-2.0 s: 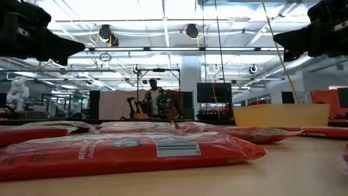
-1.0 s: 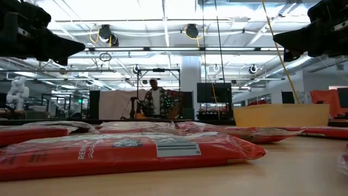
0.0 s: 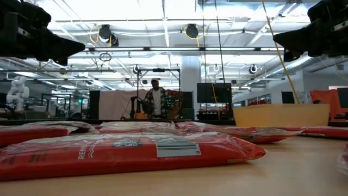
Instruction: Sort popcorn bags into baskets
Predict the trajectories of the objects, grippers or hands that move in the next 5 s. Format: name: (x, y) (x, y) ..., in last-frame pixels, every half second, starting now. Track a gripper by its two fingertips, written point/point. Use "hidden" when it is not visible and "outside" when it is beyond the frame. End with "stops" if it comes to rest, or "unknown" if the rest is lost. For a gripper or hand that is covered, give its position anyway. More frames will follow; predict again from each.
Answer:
robot's left gripper: (85, 48)/(84, 47) (85, 48)/(84, 47) (85, 48)/(84, 47) (85, 48)/(84, 47) (85, 48)/(84, 47) (85, 48)/(84, 47) (85, 48)/(84, 47) (87, 52)/(86, 51) (94, 34)/(93, 33) outside outside
robot's right gripper: (275, 39)/(275, 39) (275, 39)/(275, 39) (275, 39)/(275, 39) (273, 31)/(273, 31) (275, 16)/(275, 16) outside outside outside outside (237, 15)/(237, 15) (257, 32)/(264, 38)

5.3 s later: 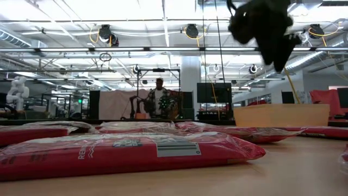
red popcorn bag: (312, 133) (312, 133) (313, 132) (303, 126) (285, 116) (259, 104) (238, 95) (233, 93) (226, 76) (191, 39) (162, 9)
robot's left gripper: outside outside outside (157, 9)/(157, 7) (155, 33)/(161, 20) (188, 54)/(199, 36) (209, 71)/(225, 50) (227, 80)/(240, 68) (229, 54)/(230, 52) (190, 22)/(191, 20) outside
robot's right gripper: (267, 66)/(277, 73) (258, 111)/(262, 117) (272, 127)/(270, 128) (268, 122)/(268, 123) (243, 94)/(243, 94) (234, 72)/(234, 72) (228, 60)/(228, 60) (227, 57)/(227, 57) (224, 42)/(224, 44) (226, 16)/(229, 25) (215, 7)/(218, 17)

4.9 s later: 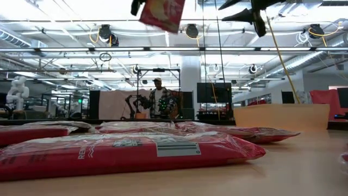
red popcorn bag: (163, 10) (164, 3) (186, 1) hidden hidden (205, 1) (218, 21) (250, 60) (262, 83) (265, 98) (265, 103)
robot's left gripper: outside outside outside outside outside outside (147, 16)/(154, 2) (147, 30)/(155, 16) (159, 37)/(167, 23) (161, 37)/(170, 23) (159, 39)/(169, 25)
robot's right gripper: (219, 10)/(221, 19) outside/(213, 9) outside/(216, 1) outside/(215, 1) outside outside (231, 10)/(231, 11) (260, 52)/(260, 52) (270, 74)/(270, 74) (269, 87)/(270, 88) (263, 95)/(267, 96)

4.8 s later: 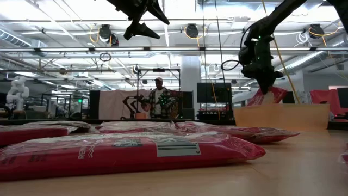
red popcorn bag: (265, 102) (265, 107) (264, 110) (264, 112) stops
red popcorn bag: (137, 128) (137, 128) (137, 128) (137, 128) (137, 128) (137, 128) (137, 128) (137, 128) (137, 128) (140, 127) (154, 108)
robot's left gripper: (160, 38)/(169, 24) (158, 40)/(168, 27) (157, 43)/(167, 31) (160, 50)/(171, 38) (162, 48)/(172, 36) (156, 55)/(165, 44) (119, 94)/(129, 87) (104, 113)/(111, 110) (109, 127)/(112, 125) (116, 125)/(117, 125) (135, 90)/(135, 90)
robot's right gripper: (266, 93)/(269, 94) (263, 98)/(268, 98) (255, 96)/(260, 97) (269, 108)/(273, 109) (268, 124)/(272, 123) (257, 94)/(262, 95) (235, 46)/(240, 53) (216, 32)/(221, 40) (214, 32)/(218, 40) (215, 36)/(219, 44) (212, 30)/(215, 40)

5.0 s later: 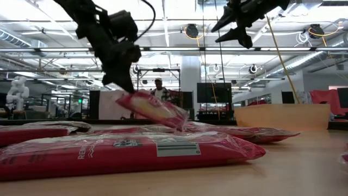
red popcorn bag: (153, 109) (160, 90) (174, 58) (183, 24) (184, 21) (212, 34) (246, 51) (269, 70) (277, 84) (289, 95) (292, 105)
robot's left gripper: (134, 92)/(134, 92) (152, 61)/(152, 61) (162, 31)/(162, 31) outside outside (167, 6)/(168, 2) (153, 28)/(161, 20) (154, 36)/(159, 31) (155, 37)/(159, 32) (156, 36)/(159, 31) (159, 34)/(164, 28)
robot's right gripper: (212, 32)/(216, 41) (202, 22)/(205, 36) (202, 7)/(203, 22) (207, 12)/(206, 25) (200, 17)/(199, 30) (214, 19)/(214, 20) (248, 36)/(248, 37) (279, 62)/(279, 62) (279, 75)/(279, 75) (293, 84)/(293, 84) (295, 94)/(294, 96)

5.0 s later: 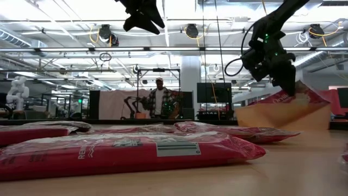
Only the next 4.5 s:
red popcorn bag: (292, 105) (290, 116) hidden hidden hidden hidden hidden hidden hidden hidden
robot's left gripper: (159, 34)/(164, 28) (159, 34)/(164, 28) (159, 34)/(164, 28) (157, 35)/(160, 28) (154, 37)/(157, 30) (150, 40)/(154, 34) (105, 80)/(113, 77) (32, 91)/(55, 90) (14, 120)/(43, 122) (36, 134)/(46, 134)
robot's right gripper: (295, 94)/(294, 96) (293, 99)/(292, 101) (286, 70)/(289, 76) (303, 90)/(304, 93) (297, 106)/(297, 106) (289, 102)/(289, 102) (250, 66)/(251, 68) (232, 52)/(232, 54) stops

